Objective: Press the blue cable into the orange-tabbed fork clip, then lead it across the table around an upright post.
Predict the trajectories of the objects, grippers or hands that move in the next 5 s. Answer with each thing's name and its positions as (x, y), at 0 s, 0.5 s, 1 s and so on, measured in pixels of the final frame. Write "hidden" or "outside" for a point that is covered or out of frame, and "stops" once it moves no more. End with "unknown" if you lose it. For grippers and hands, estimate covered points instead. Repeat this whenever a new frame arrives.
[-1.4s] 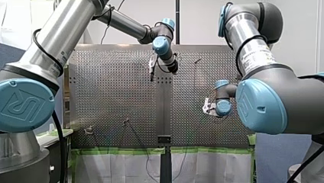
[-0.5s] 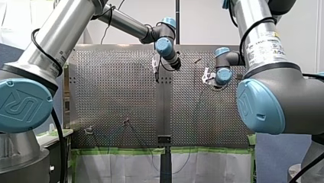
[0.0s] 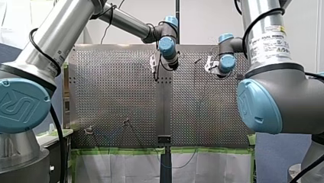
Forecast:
blue cable: (162, 127) (163, 124) (163, 120) (164, 117) (163, 115) (162, 114) (161, 114) (160, 113) (159, 113) stops
robot's left gripper: (175, 65) (179, 63) (180, 63) (186, 61) (194, 57) (199, 52) (198, 58) (194, 55) (193, 56) (191, 57) (189, 58)
robot's right gripper: (222, 73) (222, 53) (226, 47) (224, 45) (218, 45) (214, 45) (213, 43) (213, 42) (210, 42) (207, 42) (207, 42)

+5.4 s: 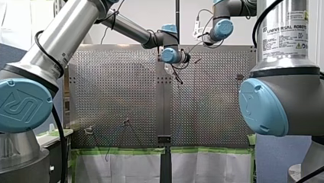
blue cable: (155, 112) (153, 109) (150, 107) (149, 108) (150, 109) (151, 110) (151, 109) (152, 109) (152, 108) (153, 104) (154, 102)
robot's left gripper: (187, 57) (187, 45) (186, 41) (188, 48) (187, 51) (189, 62) (187, 65) (186, 71) (185, 74) stops
robot's right gripper: (207, 40) (208, 42) (210, 36) (212, 39) (215, 49) (219, 51) (220, 57) (220, 65) (220, 73) (221, 90) (222, 104)

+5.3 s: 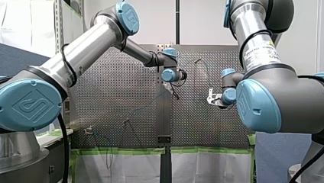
blue cable: (154, 100) (155, 98) (156, 98) (157, 97) (159, 96) (160, 95) (161, 95) stops
robot's left gripper: (184, 75) (184, 75) (183, 75) (182, 75) (182, 76) (181, 76) (181, 76) (180, 80) (174, 84) (172, 85) (170, 82)
robot's right gripper: (222, 104) (224, 117) (224, 123) (225, 136) (227, 144) (231, 145) (231, 148) stops

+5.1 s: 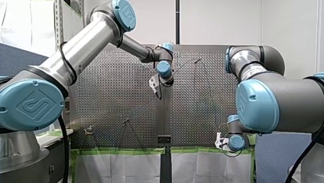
robot's left gripper: (170, 81) (170, 80) (175, 70) (184, 67) (189, 56) (189, 52) (191, 52) (188, 53) (182, 55) (181, 56) (177, 51)

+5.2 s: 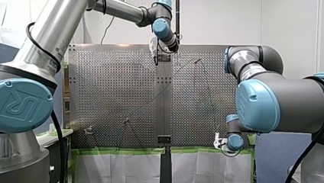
robot's left gripper: (175, 47) (170, 36) (167, 33) (166, 43) (164, 52) (162, 62) (159, 71) (155, 79) (148, 92) (142, 107) (144, 114)

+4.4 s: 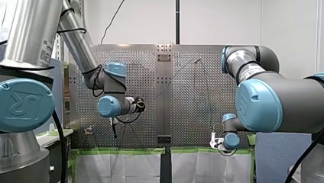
robot's left gripper: (143, 104) (144, 112) stops

